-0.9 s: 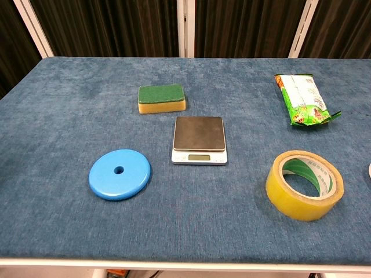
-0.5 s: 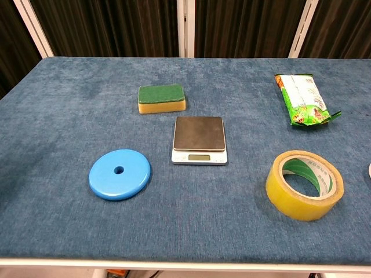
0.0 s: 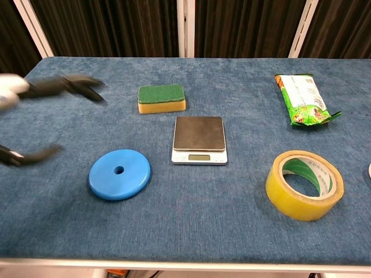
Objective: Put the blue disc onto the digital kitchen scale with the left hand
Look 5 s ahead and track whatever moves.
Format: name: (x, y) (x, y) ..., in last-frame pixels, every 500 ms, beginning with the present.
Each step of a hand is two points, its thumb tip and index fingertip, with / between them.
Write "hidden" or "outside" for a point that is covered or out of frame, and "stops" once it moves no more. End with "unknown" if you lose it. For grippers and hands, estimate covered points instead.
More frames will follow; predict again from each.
five-fingered robot hand: (61, 148)/(106, 103) (130, 171)/(159, 139) (155, 180)/(176, 153) (159, 181)/(178, 157) (160, 184)/(179, 159) (158, 185)/(177, 159) (145, 176)/(167, 146) (102, 176)/(137, 124) (98, 211)/(139, 139) (114, 211)/(149, 146) (121, 199)/(150, 152)

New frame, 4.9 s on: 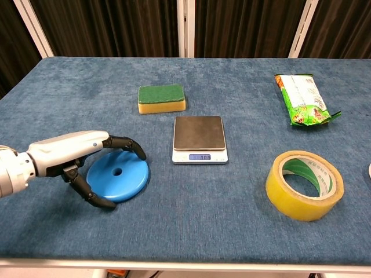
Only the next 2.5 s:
blue disc: (118, 176) (143, 141) (176, 135) (206, 129) stops
five-fingered robot hand: (116, 206)/(145, 159) (142, 171)/(170, 123) (179, 161)/(201, 117) (212, 152)/(230, 108) (209, 154)/(231, 99) (197, 137)/(221, 78)

